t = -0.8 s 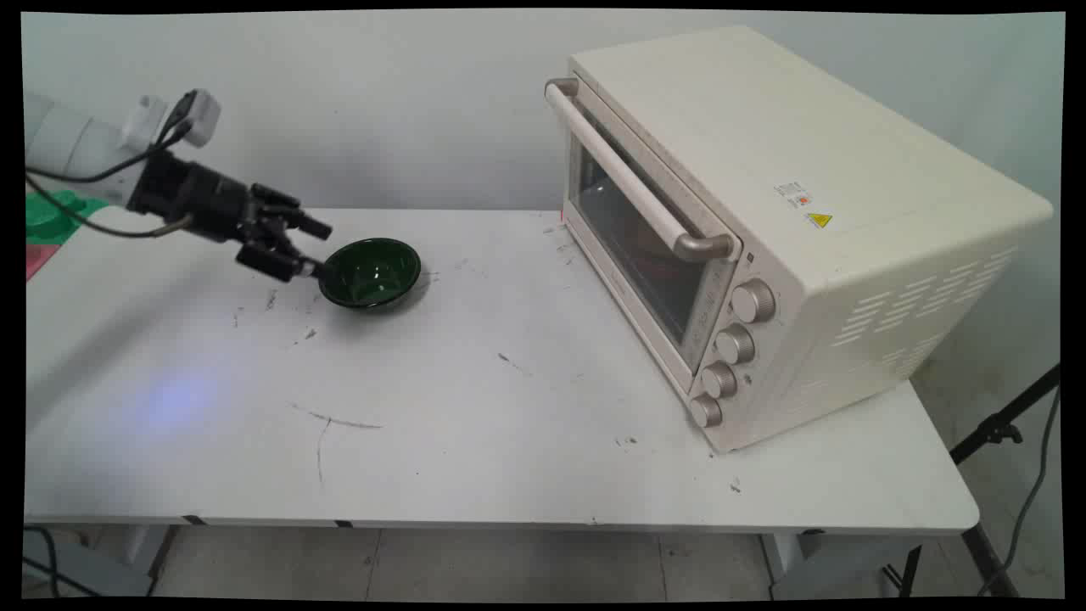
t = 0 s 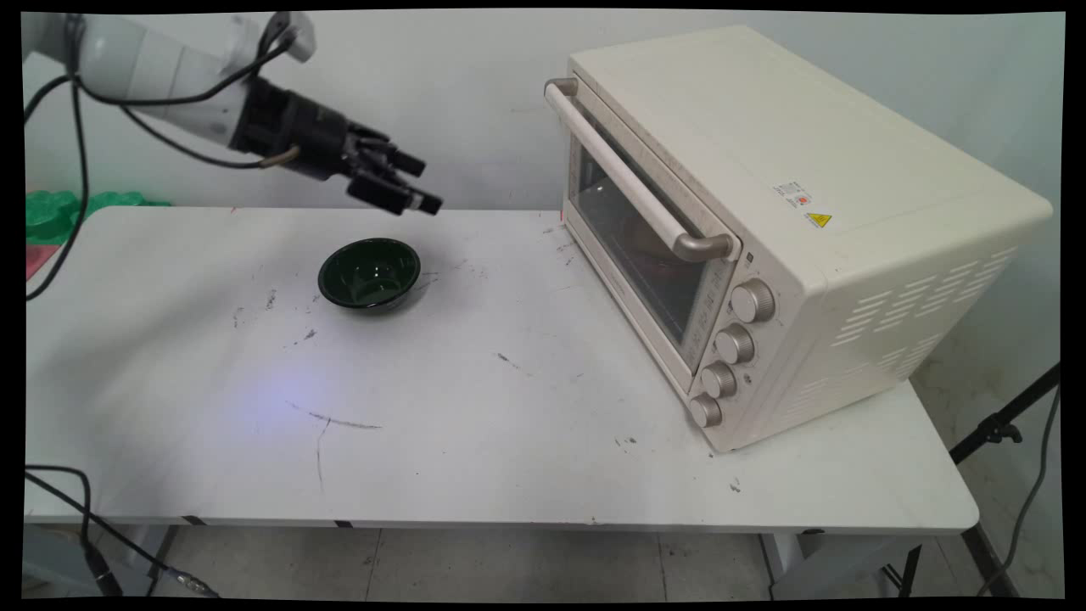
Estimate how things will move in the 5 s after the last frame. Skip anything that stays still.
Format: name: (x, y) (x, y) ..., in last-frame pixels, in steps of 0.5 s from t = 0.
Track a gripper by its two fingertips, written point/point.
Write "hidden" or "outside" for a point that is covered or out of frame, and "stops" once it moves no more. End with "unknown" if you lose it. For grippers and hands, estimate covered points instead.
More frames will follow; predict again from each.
oven door with handle: (641, 234) (641, 234) (641, 234) (641, 234) (641, 234) (639, 235) (636, 236) (622, 240) (599, 251) (579, 264) (565, 277)
black robot gripper: (440, 207)/(424, 168) (495, 179)/(477, 141) (551, 152)/(530, 114) (592, 128)/(575, 101) (611, 118)/(591, 112) (615, 124)/(592, 126) (613, 136)/(592, 139) (590, 148)/(570, 153) (552, 174)/(532, 179) (516, 200)/(497, 205) (490, 226)/(474, 230)

